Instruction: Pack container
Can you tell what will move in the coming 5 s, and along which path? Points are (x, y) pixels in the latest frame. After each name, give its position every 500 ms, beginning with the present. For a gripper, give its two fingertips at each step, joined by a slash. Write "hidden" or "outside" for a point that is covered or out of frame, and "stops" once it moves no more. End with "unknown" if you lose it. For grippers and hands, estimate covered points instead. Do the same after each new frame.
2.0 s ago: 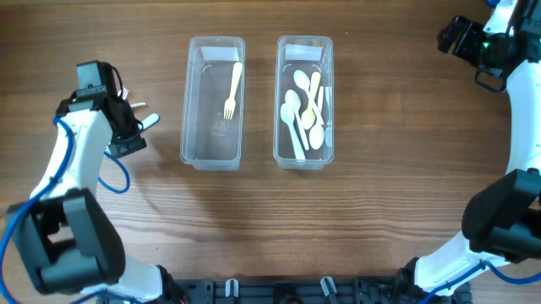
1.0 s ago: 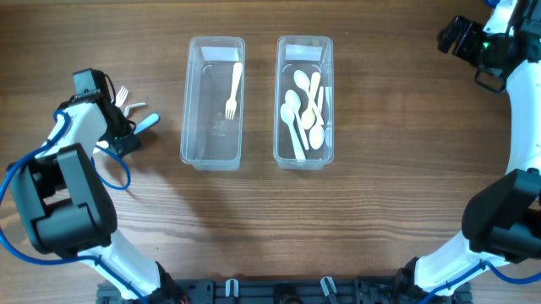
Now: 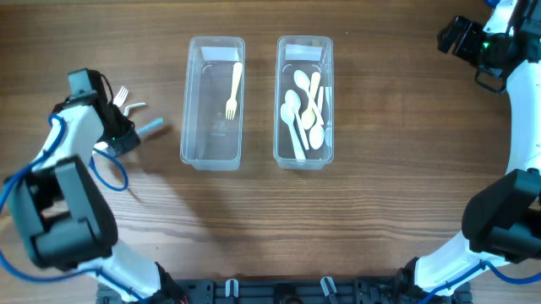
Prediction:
light blue plastic fork: (135, 134) (91, 27) (192, 57) (202, 74) (212, 92) (216, 99) stops
white plastic fork: (119, 122) (119, 122) hidden hidden (119, 122) (119, 122) (119, 122) (119, 122) (119, 124) (109, 103) (177, 97)
robot's left gripper: (131, 138)/(130, 138) (87, 26)/(87, 26) (193, 56)/(193, 56) (167, 67)/(200, 66) (92, 98)/(131, 103) (104, 122)/(135, 127) (122, 123)/(129, 125) (119, 119)/(130, 122) (124, 120)/(128, 121) (118, 72)/(118, 72) (215, 62)/(223, 66)

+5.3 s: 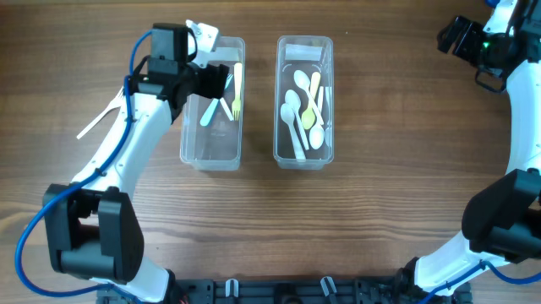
white plastic fork: (104, 111) (104, 111) (110, 113) (116, 115) (121, 116) (123, 116) (123, 116) (117, 94) (108, 57) (157, 41) (184, 82)
robot's left gripper: (191, 61)/(223, 73) (56, 76)/(103, 85) (41, 115)/(85, 115) (56, 131)/(96, 124) (78, 123)/(120, 122) (74, 113)/(116, 103) (102, 107)/(136, 93) (112, 116)/(137, 106) (117, 113)/(117, 113) (163, 35)/(163, 35) (194, 64)/(219, 62)

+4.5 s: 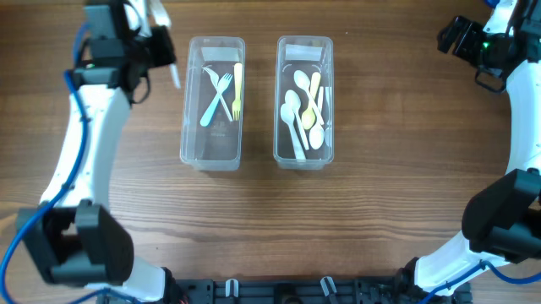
white plastic fork: (167, 42) (186, 85) (204, 125) stops
robot's left gripper: (169, 40)/(170, 40) (191, 65)/(223, 62) (102, 45)/(145, 32) (75, 59)/(118, 43) stops
robot's right gripper: (440, 35)/(478, 52) (440, 35)/(478, 52) (440, 35)/(478, 52) (440, 35)/(478, 52) (436, 12)/(482, 25) (443, 83)/(514, 75) (401, 139)/(455, 134) (391, 151)/(441, 146) (383, 157)/(431, 152) stops

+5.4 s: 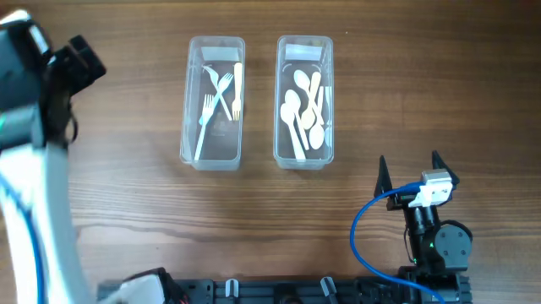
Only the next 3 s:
robot's left gripper: (38, 77)/(86, 52) (34, 161)/(96, 137) (96, 168)/(135, 147) (121, 174)/(155, 158) (136, 167)/(178, 163) stops

